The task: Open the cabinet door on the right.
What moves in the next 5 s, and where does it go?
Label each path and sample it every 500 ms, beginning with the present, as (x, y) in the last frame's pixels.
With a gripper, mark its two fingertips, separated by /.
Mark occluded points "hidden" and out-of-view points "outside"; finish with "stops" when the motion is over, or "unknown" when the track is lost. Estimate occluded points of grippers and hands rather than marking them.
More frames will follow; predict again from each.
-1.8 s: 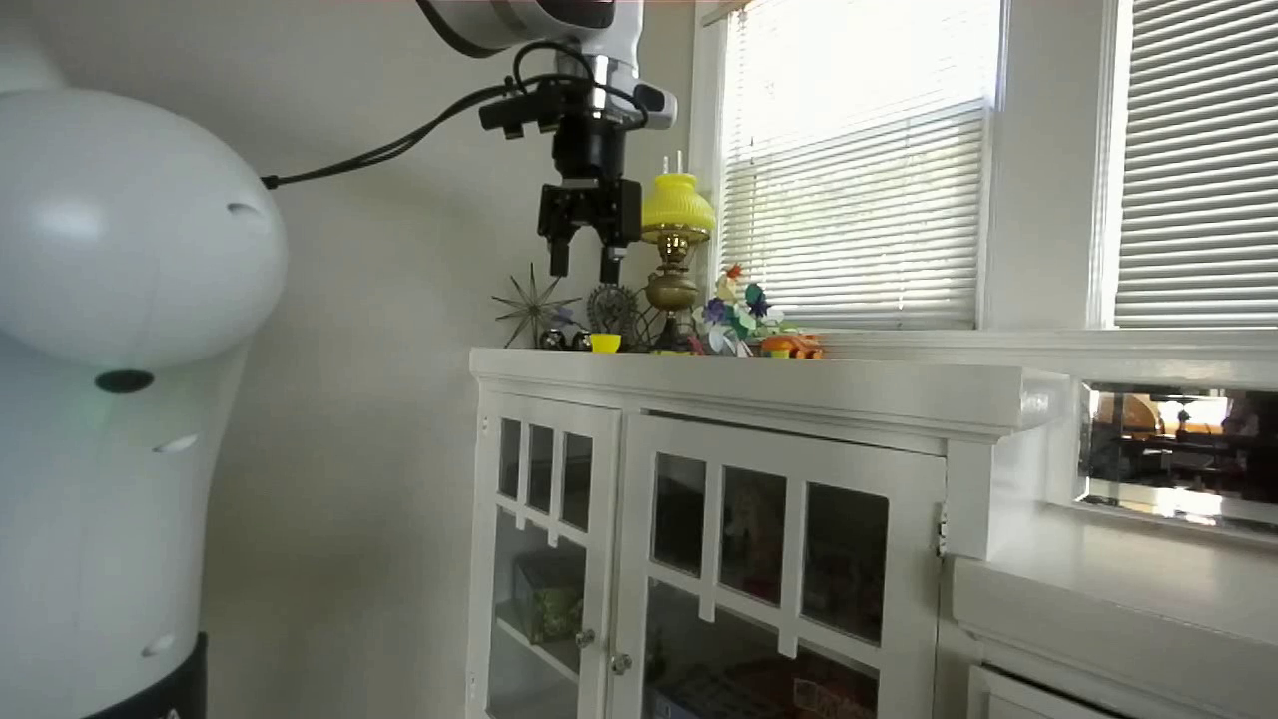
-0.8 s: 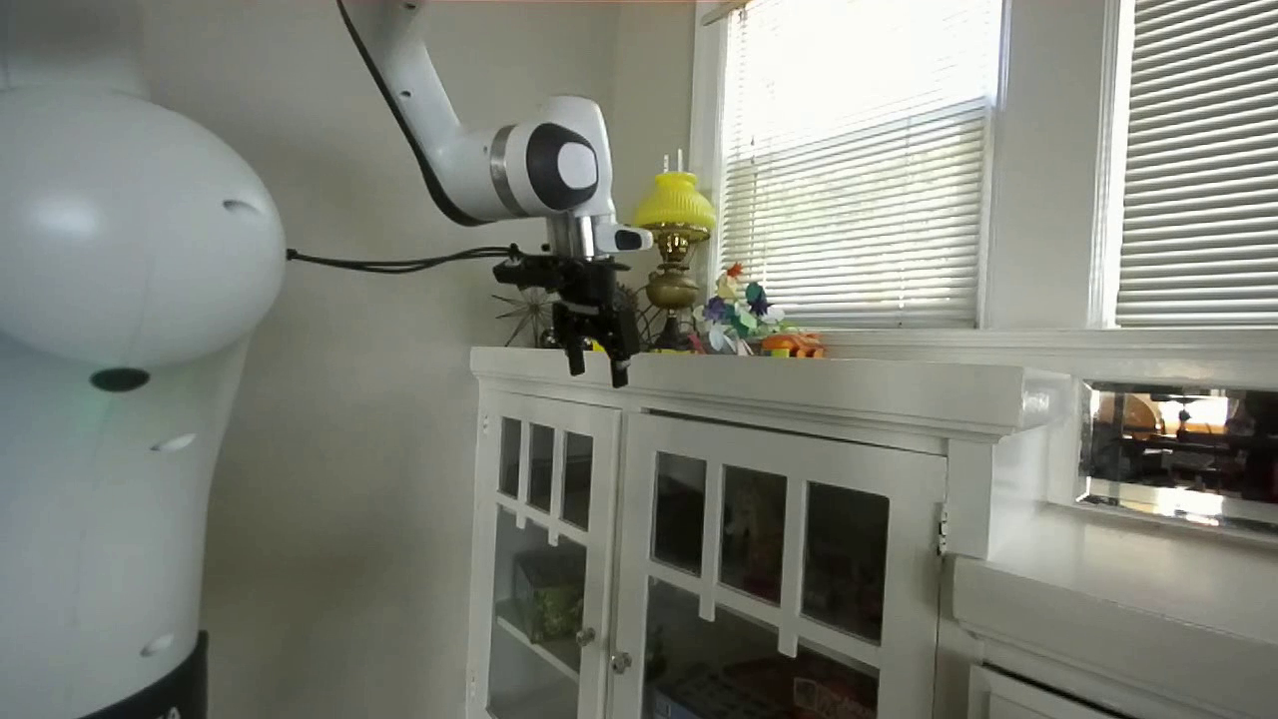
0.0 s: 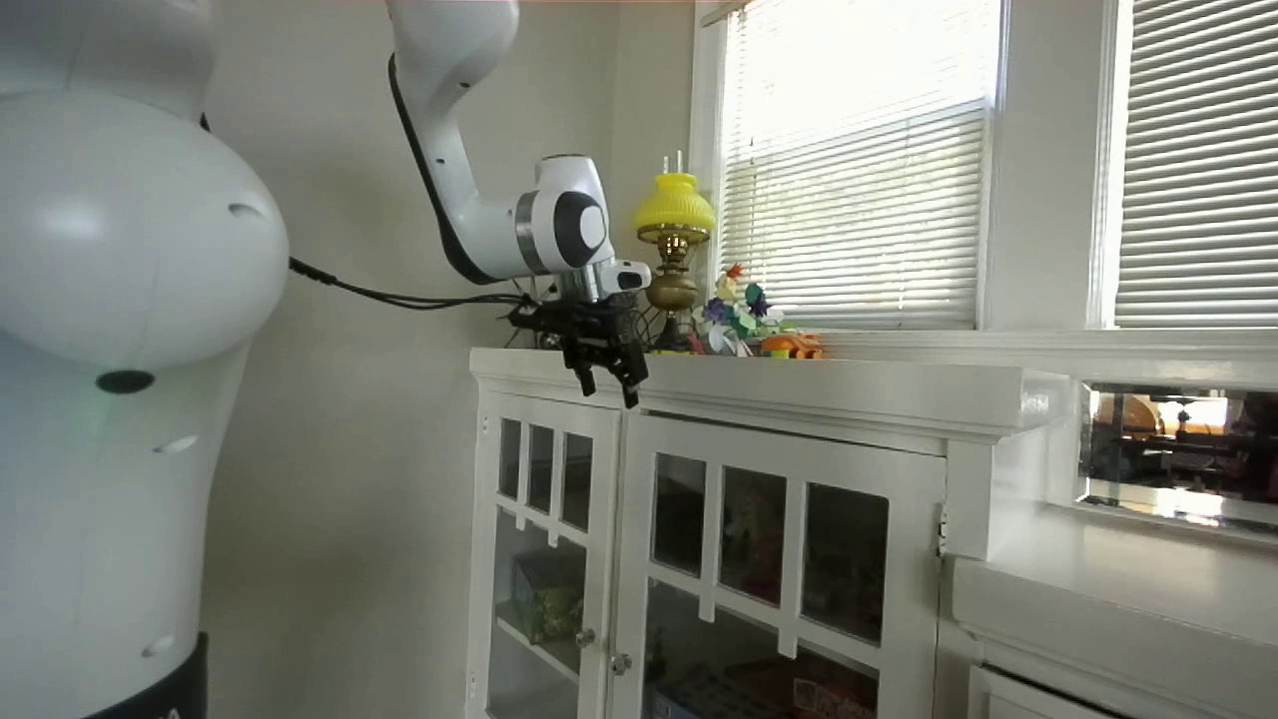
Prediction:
white glass-paned cabinet door: (775, 579) (775, 579) (775, 579) (775, 579) (775, 579) (775, 579) (773, 579) (765, 579) (747, 580) (725, 583) (714, 587)
gripper: (631, 405)/(592, 394) (639, 411)/(603, 402) (621, 394)/(594, 386) (635, 403)/(609, 401) (649, 412)/(625, 415) (655, 413)/(635, 422) (643, 416)/(631, 422) (621, 416)/(616, 418) (574, 419)/(573, 419) (524, 429)/(524, 430) (487, 447)/(493, 456)

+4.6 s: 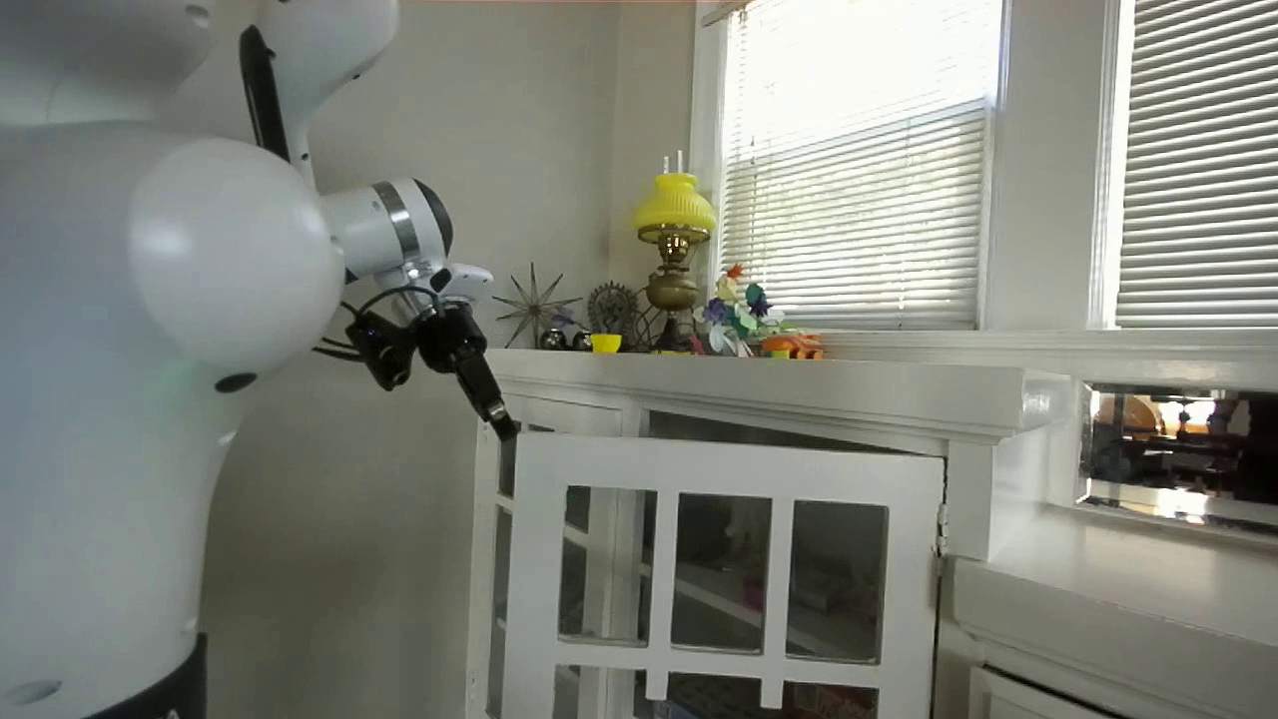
white glass-paned cabinet door: (721, 583) (713, 587) (713, 587) (713, 587) (713, 587) (714, 589) (718, 592) (729, 596) (747, 601) (778, 606) (822, 612)
gripper: (513, 434)/(513, 434) (484, 440)/(495, 456) (572, 372)/(588, 399) (572, 423)/(570, 426) (534, 495)/(533, 485) (507, 541)/(517, 537) (516, 545)/(536, 558) (540, 516)/(567, 552) (617, 501)/(631, 549) (698, 511)/(695, 572) (756, 531)/(745, 606)

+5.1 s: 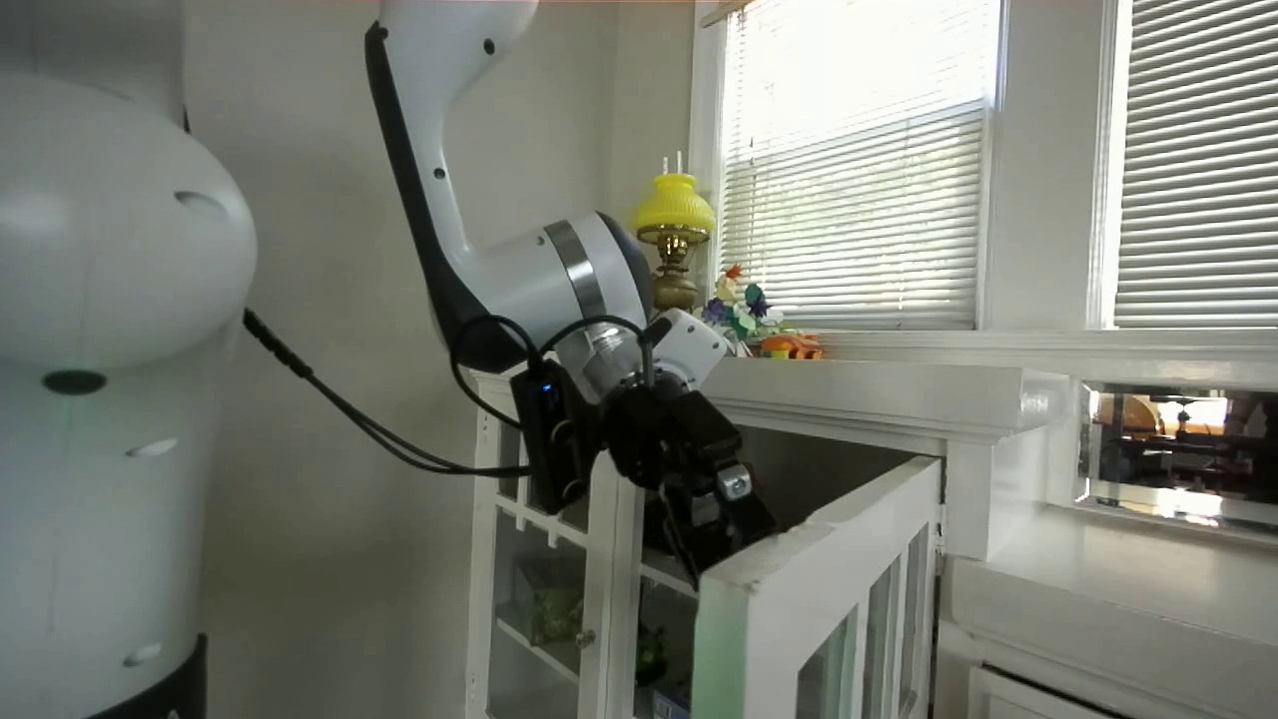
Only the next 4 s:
white glass-paned cabinet door: (829, 613) (952, 615) stops
gripper: (769, 534)/(756, 612) (931, 591)/(895, 704) (998, 615)/outside (782, 469)/(760, 527) (692, 401)/(669, 423) (643, 354)/(617, 353) (598, 333)/(573, 314) (538, 336)/(515, 306) (518, 329)/(491, 299)

